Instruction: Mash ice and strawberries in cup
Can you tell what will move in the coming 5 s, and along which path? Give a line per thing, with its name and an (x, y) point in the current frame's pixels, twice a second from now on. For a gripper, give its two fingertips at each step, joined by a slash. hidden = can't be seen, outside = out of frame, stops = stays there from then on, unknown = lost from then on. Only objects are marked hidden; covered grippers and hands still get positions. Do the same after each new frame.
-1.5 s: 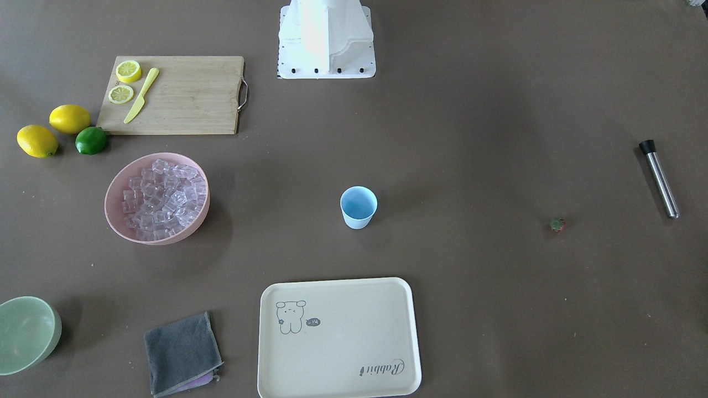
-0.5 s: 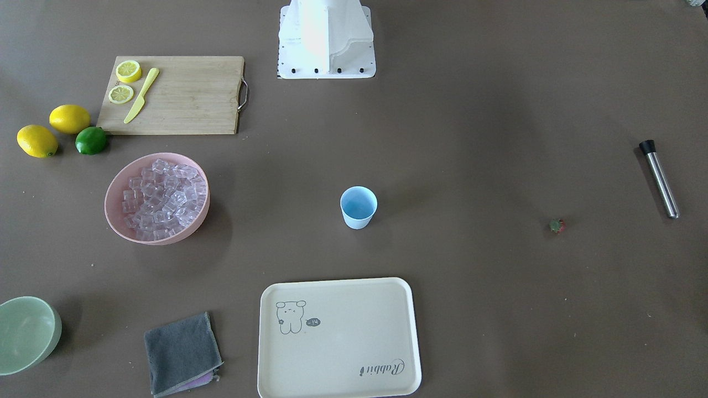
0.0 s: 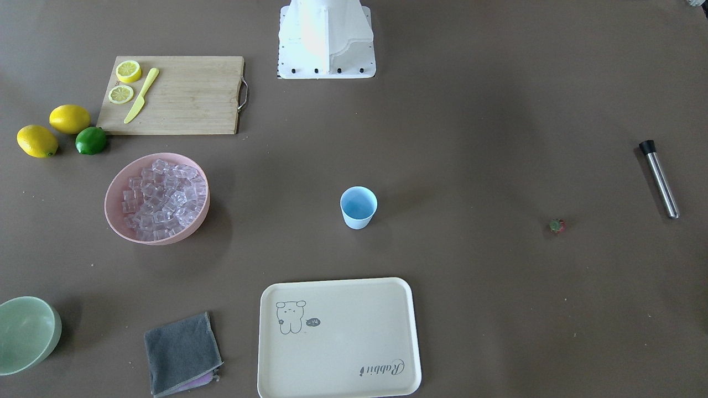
clear ice cube: (160, 166) (160, 166) (160, 166) (160, 166) (160, 166) (160, 166) (160, 166) (159, 167) (158, 167) (159, 168) (189, 170)
robot's right gripper: outside (39, 149)/outside (129, 161)/(80, 171) (166, 168)/(120, 175) (174, 170)/(132, 175) (174, 170)/(141, 175) (171, 169)/(140, 172) (171, 168)/(146, 170) (170, 169)/(149, 171) (165, 169)/(153, 170) (168, 168)/(156, 169)

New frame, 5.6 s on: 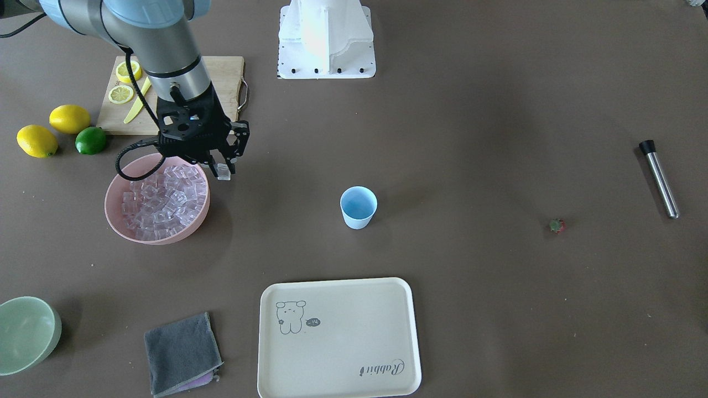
clear ice cube: (223, 171) (325, 190) (341, 198) (348, 205) (354, 210) stops
robot's right gripper: (234, 171)/(221, 173) (334, 186)/(321, 188) (367, 197)/(355, 198) (374, 191)/(349, 195) (331, 174)/(287, 183) (229, 180)/(183, 189) (192, 188)/(147, 194) (173, 199)/(129, 202) (177, 207)/(136, 210) (183, 214)/(143, 217) (179, 215)/(143, 218)

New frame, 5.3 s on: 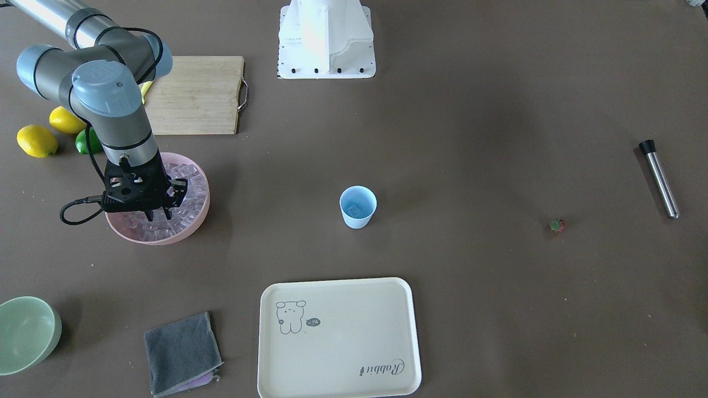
clear ice cube: (159, 217) (174, 211) (188, 204) (267, 196) (360, 187) (361, 191) (358, 195) (358, 201) (359, 208) stops
robot's right gripper: (171, 217)/(151, 218) (170, 216)/(156, 217) (188, 205)/(174, 207) (288, 203)/(274, 204) (373, 188)/(359, 189) (375, 190)/(362, 191) (365, 196)/(351, 197) (360, 190)/(317, 194) (265, 182)/(220, 190) (186, 184)/(139, 190) (167, 188)/(125, 194)

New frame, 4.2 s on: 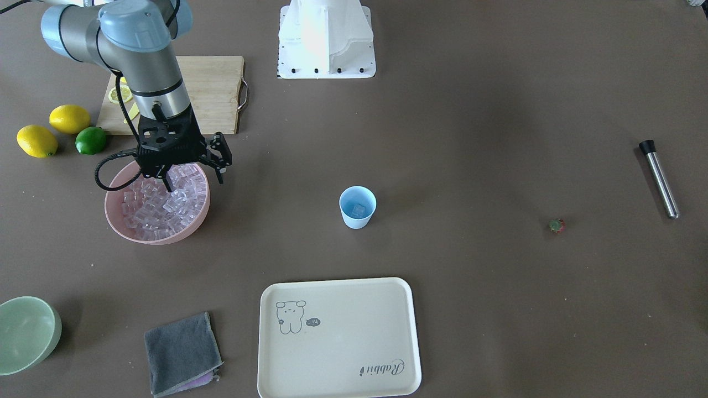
robot's right gripper: (224, 182)/(178, 190) (173, 185)/(127, 191) (166, 196)/(131, 199) (171, 212)/(136, 212) (176, 219)/(142, 219) (170, 219)/(150, 219) (166, 216)/(161, 216) (168, 206)/(167, 206) (187, 201)/(167, 201) (186, 196)/(147, 191) (179, 176)/(143, 171)

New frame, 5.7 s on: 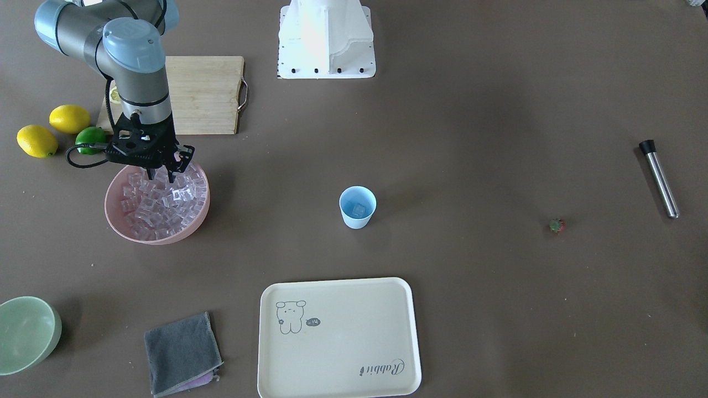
clear ice cube: (161, 176) (199, 184) (236, 191) (282, 196) (349, 193) (352, 205) stops
robot's right gripper: (172, 181)/(153, 178) (170, 182)/(155, 180) (185, 186)/(169, 185) (301, 200)/(286, 199) (362, 196)/(348, 197) (369, 195)/(349, 197) (371, 196)/(329, 200) (270, 206)/(222, 215) (39, 222)/outside outside outside

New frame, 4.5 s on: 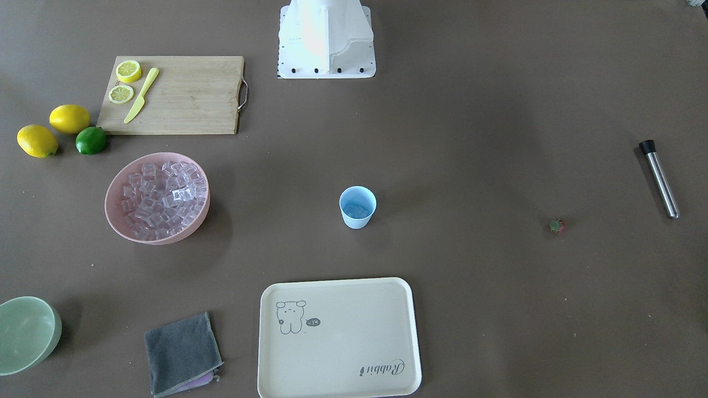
red strawberry: (558, 226) (558, 226) (558, 226) (558, 226) (558, 226) (558, 226) (558, 226) (558, 226) (554, 227) (522, 230) (473, 226)
robot's left gripper: outside outside outside/(678, 149) (664, 164)/(621, 155) (616, 172)/(577, 163) (597, 204)/(557, 192) (585, 226)/(546, 216) (578, 231)/(543, 221) (563, 230)/(549, 226) (549, 233)/(535, 229) (474, 228)/(459, 226)

